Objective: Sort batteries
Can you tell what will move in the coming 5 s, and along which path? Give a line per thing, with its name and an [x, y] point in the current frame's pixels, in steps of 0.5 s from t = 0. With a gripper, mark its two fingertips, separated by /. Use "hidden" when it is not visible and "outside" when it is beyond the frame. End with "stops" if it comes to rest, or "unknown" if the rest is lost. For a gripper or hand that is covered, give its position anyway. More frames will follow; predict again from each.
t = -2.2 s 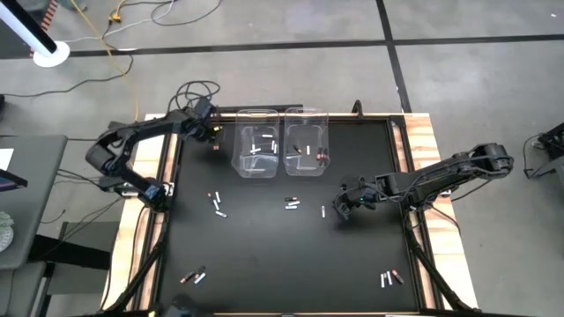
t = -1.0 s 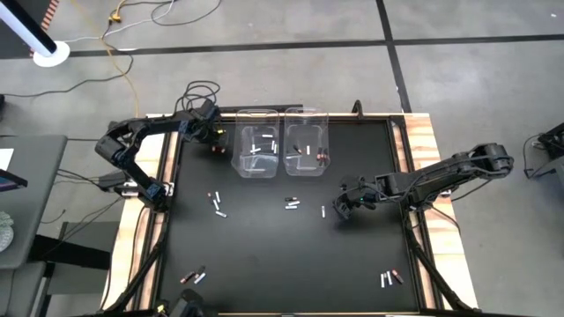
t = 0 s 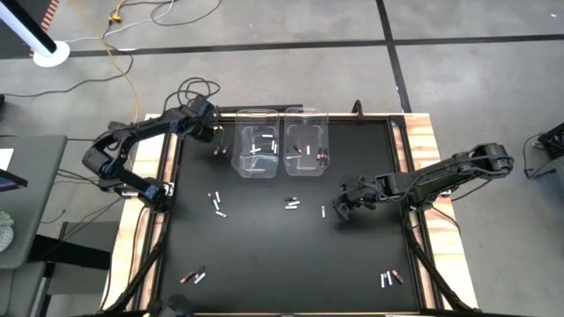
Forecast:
robot's left gripper: [212, 137]/[212, 137] [216, 143]/[221, 145] [223, 143]/[228, 147] [225, 148]/[228, 154] [224, 156]/[227, 162] [227, 147]/[229, 153] [223, 150]/[224, 154] [223, 151]/[223, 152] [222, 149]/[222, 150] [218, 137]/[219, 138] [228, 105]/[229, 106]

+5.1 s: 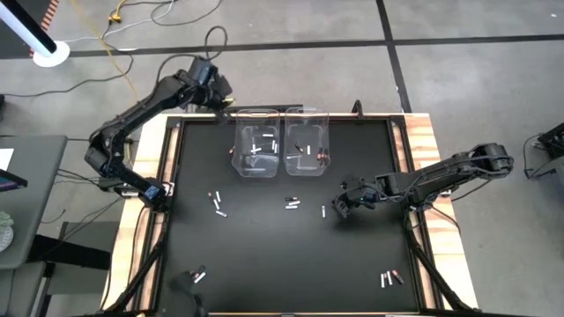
robot's left gripper: [231, 102]/[231, 103] [270, 93]/[271, 94] [305, 128]/[306, 129] [307, 143]/[307, 144] [307, 142]/[307, 145] [305, 133]/[306, 138] [294, 94]/[296, 99] [236, 95]/[237, 96] [205, 122]/[208, 125] [209, 139]/[215, 144] [218, 150]/[222, 157]

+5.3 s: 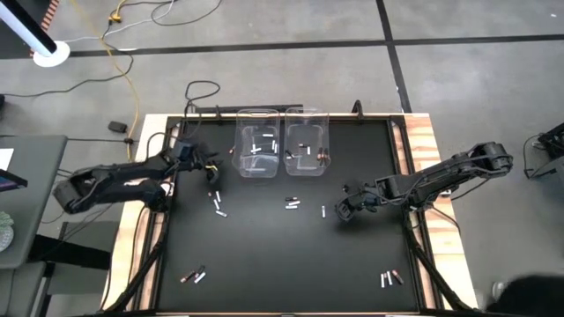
black and copper battery: [233, 150] [233, 150] [233, 150] [233, 150] [233, 150] [223, 147] [218, 132] [241, 109] [268, 104] [291, 128] [314, 151]
robot's left gripper: [222, 154]/[226, 161] [227, 152]/[232, 159] [233, 148]/[237, 153] [233, 147]/[236, 151] [232, 152]/[233, 153] [224, 147]/[225, 148] [218, 131]/[219, 132] [226, 110]/[227, 111] [289, 101]/[289, 103] [315, 134]/[316, 136] [311, 142]/[311, 143]

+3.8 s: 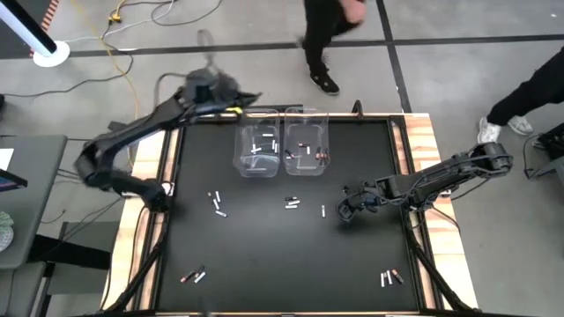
black and copper battery: [259, 95] [282, 119] [305, 142] [313, 153] stops
robot's left gripper: [258, 97]/[259, 98] [315, 120]/[315, 122] [311, 142]/[312, 144] [310, 141]/[311, 143] [310, 138]/[311, 143] [304, 103]/[306, 109] [277, 104]/[280, 110] [235, 130]/[238, 136] [197, 154]/[201, 157] [192, 170]/[195, 173] [197, 179]/[200, 183]

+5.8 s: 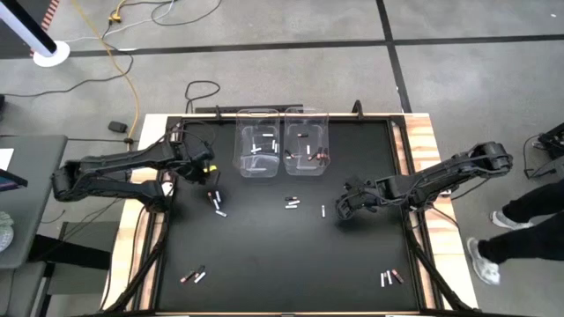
robot's left gripper: [203, 180]/[209, 181] [204, 188]/[210, 188] [206, 193]/[212, 192] [207, 198]/[213, 196] [206, 199]/[212, 197] [207, 199]/[211, 198] [206, 198]/[208, 198] [207, 187]/[209, 187] [235, 130]/[236, 130] [293, 100]/[294, 101] [313, 138]/[313, 140]

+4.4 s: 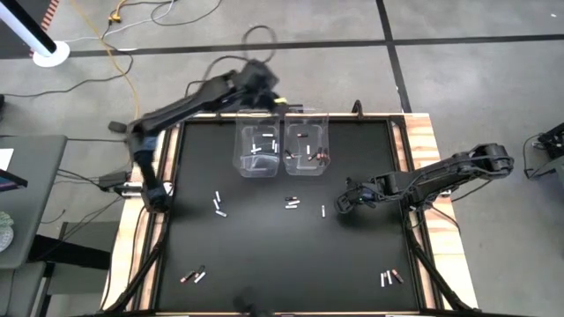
robot's left gripper: [281, 98]/[283, 99] [314, 132]/[314, 133] [310, 143]/[310, 144] [309, 144]/[309, 147] [308, 145]/[308, 148] [310, 134]/[311, 138] [296, 108]/[300, 115] [229, 91]/[238, 96] [196, 142]/[205, 142] [214, 178]/[221, 176] [217, 190]/[225, 188]

